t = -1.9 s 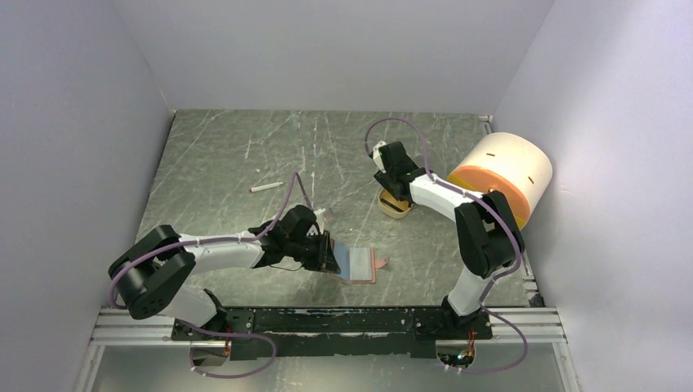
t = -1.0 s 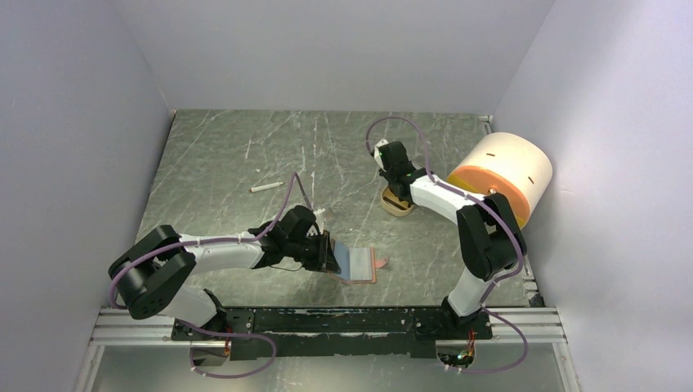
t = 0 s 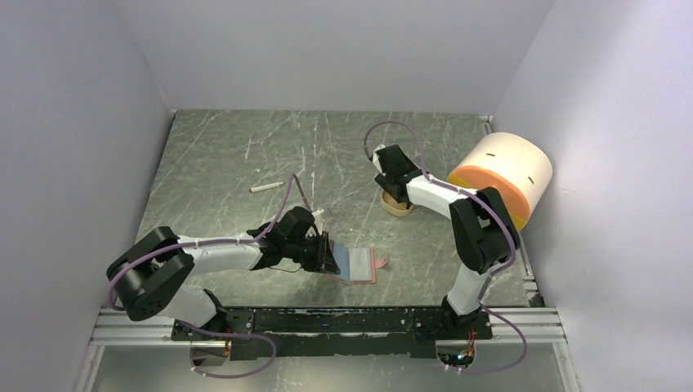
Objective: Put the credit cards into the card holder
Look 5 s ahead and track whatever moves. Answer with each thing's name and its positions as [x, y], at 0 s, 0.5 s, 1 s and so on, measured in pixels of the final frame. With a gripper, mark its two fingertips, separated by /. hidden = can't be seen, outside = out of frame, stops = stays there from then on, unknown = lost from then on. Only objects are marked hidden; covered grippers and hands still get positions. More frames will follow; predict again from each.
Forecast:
gold credit card: hidden hidden hidden hidden hidden [381, 193] [362, 224] [353, 245] [355, 250] [354, 253] [354, 256]
robot's right gripper: [404, 190]/[418, 178] [407, 188]/[417, 179] [408, 185]/[415, 178] [406, 185]/[408, 183] [401, 190]/[401, 190] [395, 197]/[395, 197] [365, 217]/[365, 217] [354, 249]/[354, 249] [357, 253]/[357, 253] [355, 256]/[355, 256] [355, 260]/[355, 260]

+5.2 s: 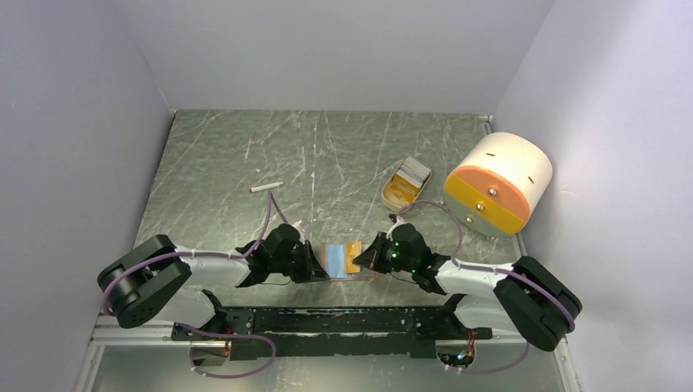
gold credit card: [354, 258] [351, 260] [348, 260] [347, 260] [344, 260] [341, 260] [339, 259] [338, 258] [338, 257] stops
robot's left gripper: [328, 277]/[328, 277] [328, 277]/[328, 277] [328, 277]/[328, 277] [328, 277]/[328, 277] [328, 277]/[329, 277] [328, 277]/[329, 277] [331, 274]/[335, 272] [333, 272]/[336, 271] [330, 270]/[335, 268] [332, 264]/[332, 264] [337, 259]/[338, 259]
robot's right gripper: [354, 261]/[355, 261] [352, 264]/[352, 264] [348, 264]/[350, 264] [352, 258]/[359, 259] [350, 259]/[352, 260] [344, 259]/[348, 259] [345, 257]/[350, 258] [339, 258]/[341, 258] [347, 257]/[350, 257] stops

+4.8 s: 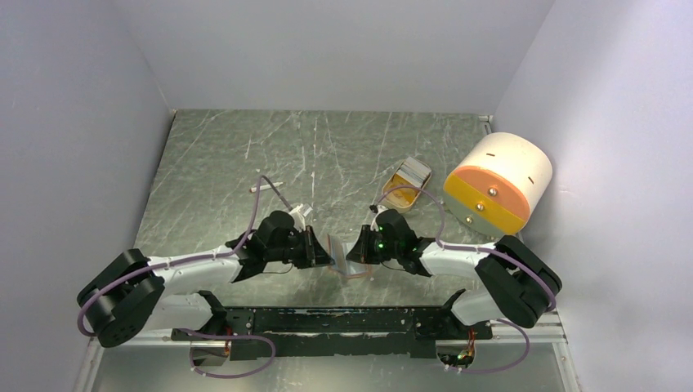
gold credit card: [339, 253] [350, 255] [357, 256] stops
robot's right gripper: [347, 257]/[349, 257] [351, 257]/[353, 257] [362, 241]/[372, 242] [369, 206]/[385, 205] [390, 180]/[408, 175] [403, 189]/[419, 179] [405, 185]/[420, 174] [407, 185]/[420, 174] [410, 182]/[419, 175] stops

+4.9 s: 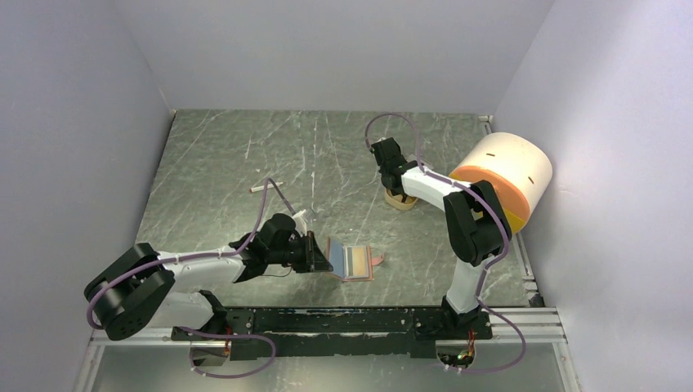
gold credit card: [402, 191] hidden hidden hidden [390, 179] [363, 225] [357, 246] [357, 251] [355, 251] [354, 255] [352, 257]
robot's right gripper: [413, 179]/[415, 177] [411, 180]/[413, 179] [407, 186]/[407, 185] [412, 183]/[412, 182] [392, 182]/[392, 182] [364, 231]/[364, 231] [360, 252]/[361, 252] [361, 252]/[361, 252] [358, 254]/[358, 254] [358, 259]/[358, 260] [356, 261]/[357, 261]

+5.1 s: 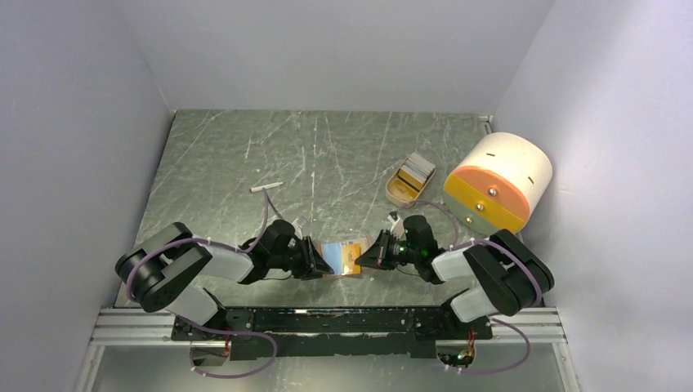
robot's left gripper: [329, 273]/[333, 271] [328, 272]/[330, 271] [328, 272]/[330, 271] [328, 271]/[331, 269] [328, 270]/[332, 268] [329, 269]/[332, 267] [329, 267]/[332, 265] [328, 267]/[332, 265] [332, 255]/[337, 253] [345, 253]/[351, 251] [353, 254]/[359, 251]
robot's right gripper: [356, 261]/[356, 262] [352, 260]/[353, 260] [352, 256]/[352, 256] [350, 258]/[350, 258] [344, 257]/[347, 259] [347, 249]/[354, 251] [331, 254]/[337, 256] [339, 247]/[345, 248] [369, 238]/[380, 238] [381, 244]/[388, 244] [381, 246]/[386, 246]

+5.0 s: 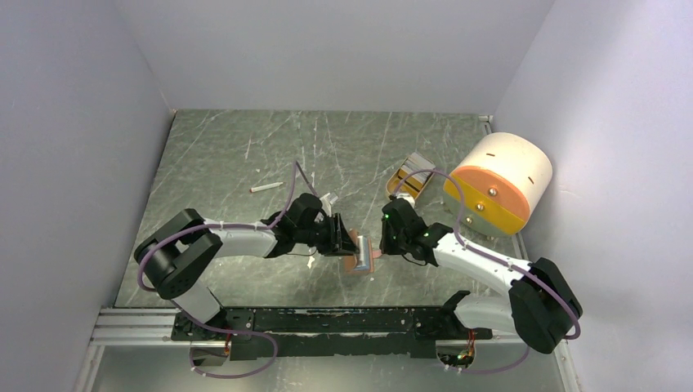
robot's right gripper: [381, 246]/[386, 246] [381, 245]/[388, 245] [378, 242]/[385, 242] [360, 248]/[363, 248] [360, 258]/[363, 258] [373, 240]/[378, 241] [384, 243]/[387, 243] [382, 246]/[382, 246] [369, 245]/[369, 245] [366, 251]/[366, 251] [365, 251]/[365, 251]

